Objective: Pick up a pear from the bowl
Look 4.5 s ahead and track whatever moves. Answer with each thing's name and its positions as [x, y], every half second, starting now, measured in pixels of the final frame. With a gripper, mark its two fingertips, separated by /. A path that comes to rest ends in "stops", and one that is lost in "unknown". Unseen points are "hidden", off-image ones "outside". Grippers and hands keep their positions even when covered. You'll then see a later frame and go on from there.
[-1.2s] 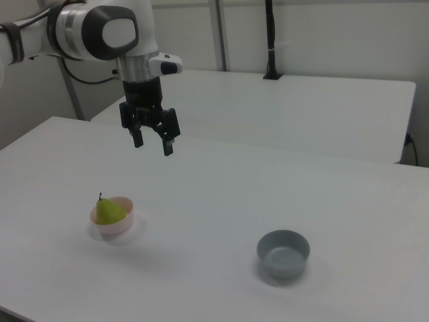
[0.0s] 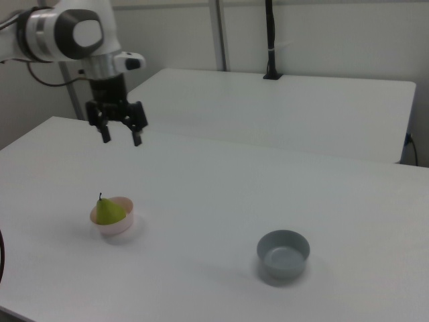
green pear: [109, 213] [109, 213] [109, 213] [109, 213] [110, 213] [109, 209] [105, 198] [110, 191] [146, 200] [182, 208]
gripper: [137, 145]/[109, 142] [117, 148]/[87, 149] [125, 182]/[94, 185] [126, 200]/[96, 204] [127, 210]/[99, 215] [125, 213]/[101, 217] [124, 210]/[100, 214] [115, 184]/[90, 189] [165, 179]/[141, 179] [209, 205]/[186, 204]

